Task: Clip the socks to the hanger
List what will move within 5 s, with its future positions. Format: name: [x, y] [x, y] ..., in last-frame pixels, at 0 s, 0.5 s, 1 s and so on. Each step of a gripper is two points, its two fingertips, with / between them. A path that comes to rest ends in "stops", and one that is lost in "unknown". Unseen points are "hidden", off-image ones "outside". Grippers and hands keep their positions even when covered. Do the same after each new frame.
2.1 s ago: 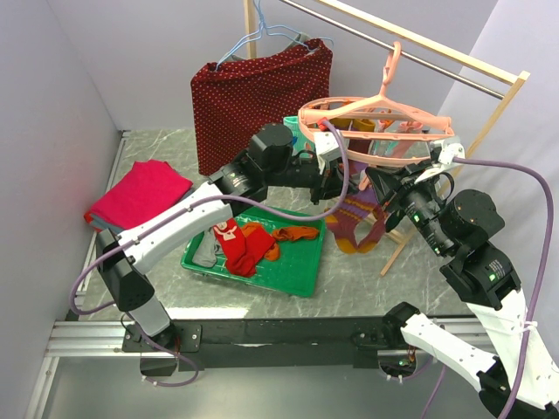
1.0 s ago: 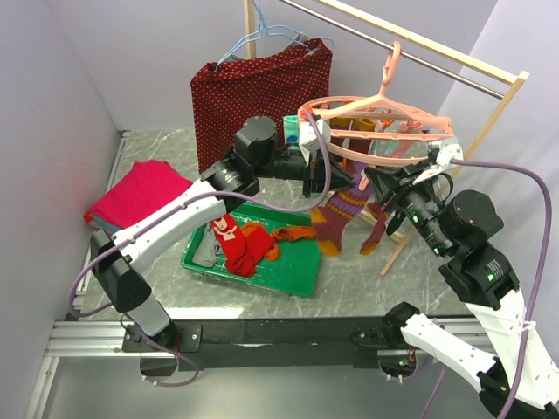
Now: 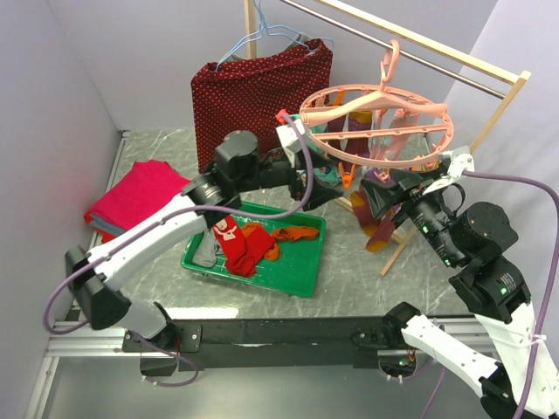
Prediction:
purple striped sock: [369, 208] [356, 208] [351, 208] [353, 209] [354, 211] [360, 211] [361, 215] [367, 215] stops
robot's left gripper: [330, 164]/[343, 191] [309, 163]/[330, 185] [327, 159]/[344, 180] [338, 156]/[349, 169] [350, 166]/[356, 175] [359, 171]/[362, 175] [360, 172]/[363, 176] [360, 175]/[364, 180] [362, 175]/[369, 186] [356, 178]/[367, 192] [358, 175]/[361, 179]
robot's right gripper: [363, 179]/[389, 169] [351, 186]/[373, 174] [353, 191]/[375, 179] [353, 196]/[373, 182] [346, 190]/[364, 180] [357, 178]/[372, 173] [355, 173]/[367, 171] [356, 172]/[365, 171] [360, 167]/[362, 167] stops

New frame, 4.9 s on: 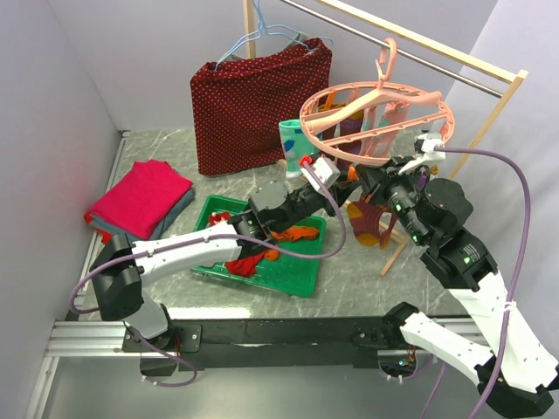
robot's left gripper: [358, 176]/[361, 179] [355, 174]/[359, 179] [355, 177]/[359, 181] [354, 176]/[357, 180] [354, 173]/[358, 178] [349, 178]/[366, 198] [291, 185]/[321, 201] [210, 223]/[237, 212] [205, 222]/[222, 215] [212, 220]/[220, 217] [219, 215]/[219, 215]
robot's right gripper: [360, 166]/[361, 166] [357, 170]/[371, 168] [343, 178]/[367, 171] [342, 172]/[364, 169] [345, 166]/[358, 164] [350, 165]/[358, 164] [354, 167]/[362, 166] [354, 167]/[362, 166] stops

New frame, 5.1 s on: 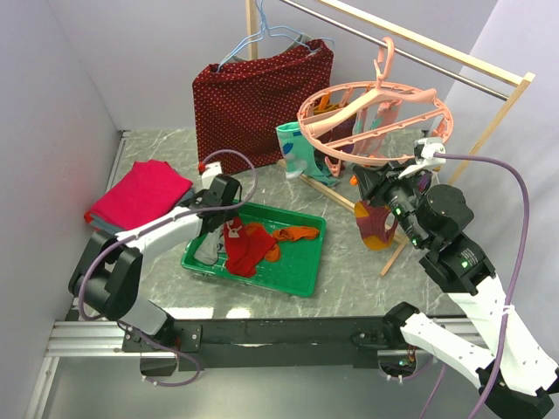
red sock with white pattern: [236, 241] [236, 243] [236, 244] [241, 240] [274, 222] [314, 224] [327, 215] [327, 207] [327, 207] [327, 204] [326, 202]
robot's left gripper: [225, 212]/[225, 212] [228, 216]/[240, 214] [222, 218]/[235, 216] [228, 211]/[228, 211] [283, 187]/[283, 187] [327, 204]/[327, 204] [341, 194]/[341, 194] [340, 183]/[340, 183] [340, 188]/[340, 188] [339, 184]/[339, 184] [341, 182]/[341, 182]

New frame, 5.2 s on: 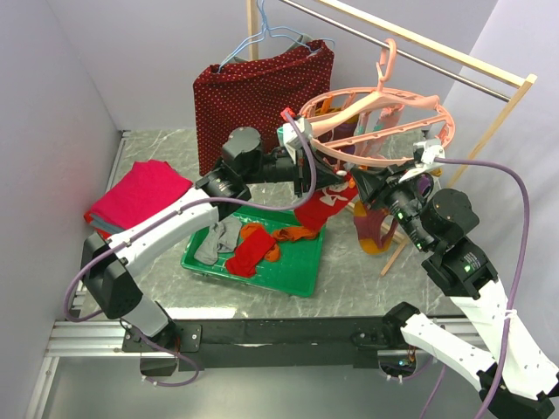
purple striped sock: [375, 219] [375, 215] [370, 213] [363, 213] [362, 210] [368, 216] [365, 212] [364, 212] [367, 210] [368, 213] [376, 215]
red sock with white pattern: [326, 202] [342, 199] [355, 199] [336, 195] [335, 192] [348, 200] [342, 196] [342, 198] [345, 199] [348, 201] [351, 205]
robot's left gripper: [343, 179]/[343, 179] [344, 173]/[345, 179] [327, 173]/[338, 195] [309, 171]/[325, 195] [313, 156]/[323, 179] [325, 156]/[328, 177] [331, 160]/[333, 178] [333, 163]/[334, 172] [334, 165]/[335, 172] stops
robot's right gripper: [355, 169]/[363, 167] [352, 171]/[373, 165] [364, 170]/[386, 166] [363, 179]/[388, 172] [362, 189]/[389, 177] [361, 190]/[389, 178] [360, 191]/[388, 178] [360, 191]/[388, 178] [360, 192]/[387, 179] [359, 193]/[386, 179] [344, 181]/[367, 169]

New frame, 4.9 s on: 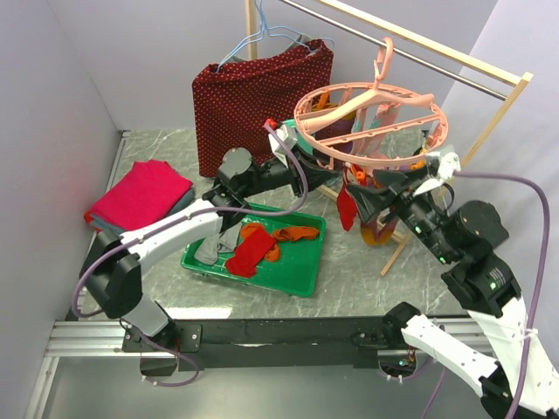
purple striped sock: [375, 211] [379, 220] [388, 214] [391, 214] [393, 212] [392, 207] [391, 208] [389, 211] [394, 210] [390, 211] [396, 211]
red sock with white pattern: [348, 200] [359, 212] [368, 204] [375, 208] [373, 209] [371, 201] [366, 204] [368, 205] [375, 210] stops
robot's left gripper: [335, 168]/[337, 172] [343, 169]/[346, 174] [341, 171]/[345, 177] [342, 171]/[346, 176] [343, 171]/[347, 176] [345, 169]/[349, 175] [346, 171]/[357, 185] [298, 184]/[324, 207] [241, 219]/[268, 225] [258, 239]/[276, 244] [264, 242]/[274, 246]
robot's right gripper: [348, 185]/[373, 171] [339, 171]/[355, 164] [334, 171]/[351, 166] [345, 170]/[363, 167] [342, 169]/[363, 167] [340, 163]/[359, 161] [348, 161]/[353, 161] [354, 163]/[359, 163] [356, 164]/[361, 164] stops

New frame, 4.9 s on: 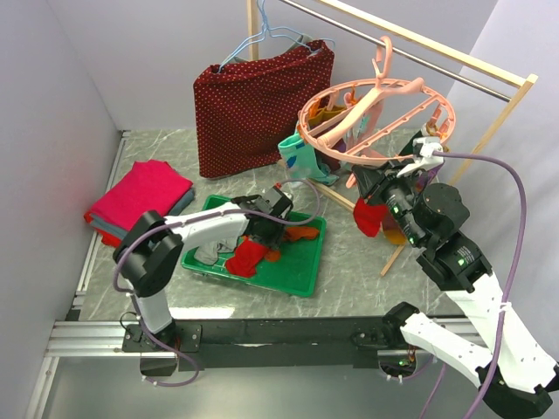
purple striped sock: [397, 211] [395, 211] [393, 211] [391, 211] [394, 213] [392, 212] [395, 212] [390, 210] [397, 212] [389, 197] [371, 208]
red sock with white pattern: [371, 209] [376, 211] [378, 211] [378, 211] [372, 211] [371, 208] [375, 210] [372, 205] [376, 210] [367, 197] [349, 198]
red sock with white pattern: [251, 251] [251, 251] [255, 240] [264, 217] [303, 212] [327, 208] [334, 208] [337, 202] [341, 209] [342, 194] [313, 200]
robot's left gripper: [264, 244]/[275, 248] [265, 243]/[274, 247] [264, 230]/[264, 230] [265, 202]/[265, 202] [307, 194]/[307, 194] [336, 192]/[336, 192] [342, 197]/[342, 197] [343, 193]/[343, 193] [354, 195]/[354, 195] [330, 178]/[355, 201] [231, 192]/[265, 203]
robot's right gripper: [358, 166]/[362, 166] [358, 166]/[363, 166] [359, 166]/[364, 166] [358, 166]/[363, 166] [356, 166]/[361, 166] [356, 165]/[361, 165] [357, 164]/[362, 164] [358, 164]/[363, 163] [353, 164]/[367, 163] [365, 174]/[395, 171] [413, 213]/[444, 213]

